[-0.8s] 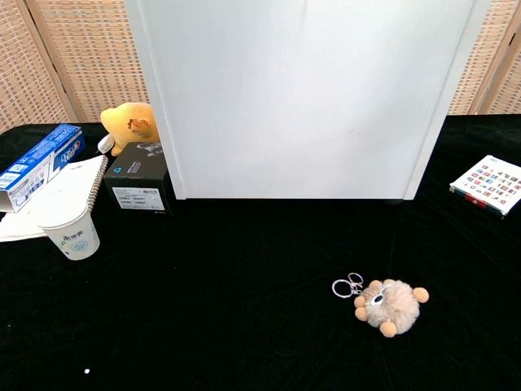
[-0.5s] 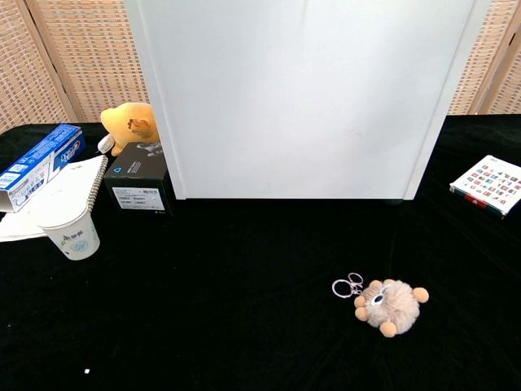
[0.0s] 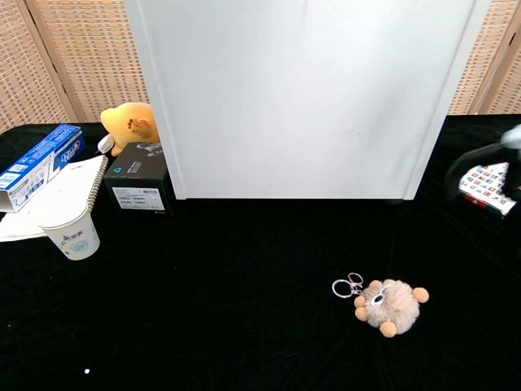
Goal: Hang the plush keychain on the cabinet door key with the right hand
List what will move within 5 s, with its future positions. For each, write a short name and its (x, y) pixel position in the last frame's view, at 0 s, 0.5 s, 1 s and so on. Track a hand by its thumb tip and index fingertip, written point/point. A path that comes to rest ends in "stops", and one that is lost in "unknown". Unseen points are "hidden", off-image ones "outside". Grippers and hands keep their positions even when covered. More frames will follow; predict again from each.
beige plush keychain: (388, 305) (388, 305) (388, 305) (388, 305) (388, 305) (388, 305) (388, 305) (388, 305) (367, 295) (338, 259) (339, 190)
right robot hand: (505, 230)/(450, 198) (389, 276)/(345, 245) (363, 282)/(335, 260) (341, 287)/(328, 273) (339, 286)/(330, 278) (338, 286)/(333, 280) (337, 286)/(334, 282) (335, 284)/(332, 281) (322, 263)/(320, 260) (323, 224)/(321, 221) (322, 136)/(319, 131)

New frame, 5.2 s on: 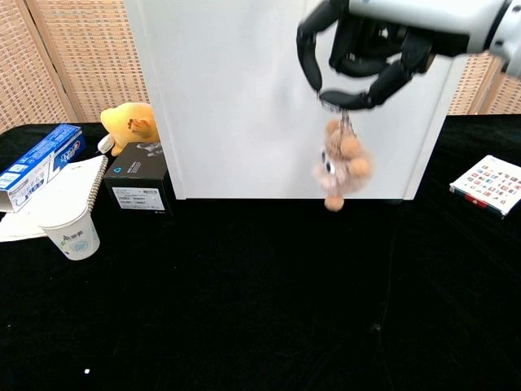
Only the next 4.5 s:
beige plush keychain: (342, 160) (363, 57) (348, 15) (333, 39) (315, 48) (320, 46) (309, 55) (302, 68) stops
robot's right hand: (361, 54) outside outside outside outside outside outside outside outside outside

